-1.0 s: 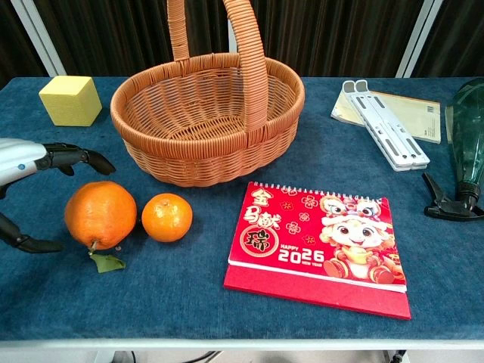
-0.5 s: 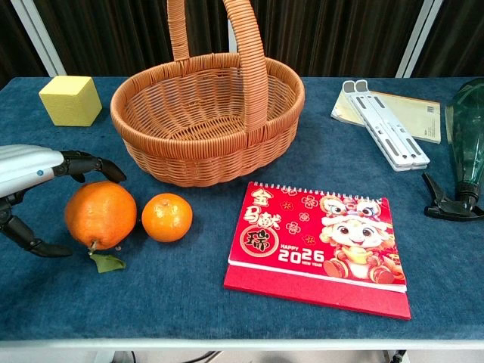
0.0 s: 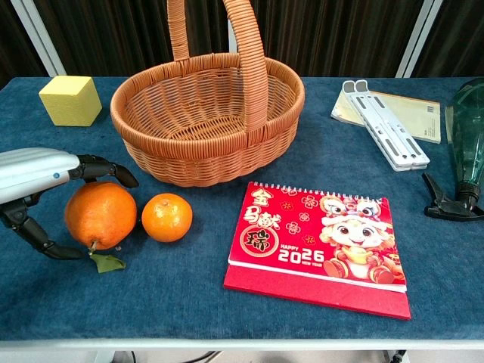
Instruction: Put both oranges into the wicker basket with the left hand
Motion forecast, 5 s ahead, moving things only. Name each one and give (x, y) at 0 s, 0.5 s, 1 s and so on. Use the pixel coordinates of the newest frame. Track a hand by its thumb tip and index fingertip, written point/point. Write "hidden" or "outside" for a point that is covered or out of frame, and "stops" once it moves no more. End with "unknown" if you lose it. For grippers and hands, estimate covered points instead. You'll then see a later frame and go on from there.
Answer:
large orange with leaf: (101, 216) (98, 219) (44, 135) (99, 75) (169, 76) (212, 100) (226, 118) (231, 119) stops
white and black robot hand: (82, 255)/(137, 185) (87, 248)/(129, 201) (34, 167)/(73, 115) (98, 102)/(125, 53) (171, 96)/(190, 56) (209, 109)/(225, 66) (202, 109)/(224, 60) (140, 96)/(165, 50) (60, 123)/(85, 79) (51, 219)/(79, 178) (123, 237)/(153, 188)

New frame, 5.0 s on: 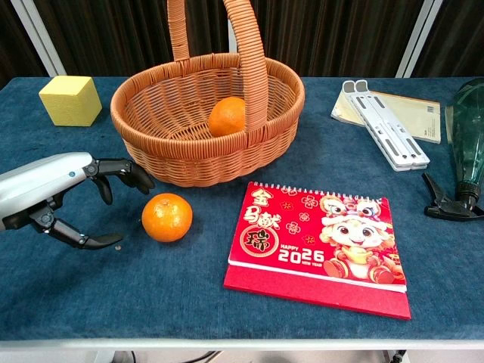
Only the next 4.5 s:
small orange: (167, 218) (171, 220) (169, 222) (159, 216) (122, 138) (122, 63) (172, 103) (183, 129) (185, 134) (185, 134)
white and black robot hand: (123, 237)/(153, 188) (149, 242)/(178, 192) (164, 247)/(191, 201) (163, 241)/(186, 199) (130, 165)/(151, 124) (133, 86)/(149, 50) (178, 112)/(194, 77) (165, 115)/(188, 69) (139, 108)/(164, 56) outside

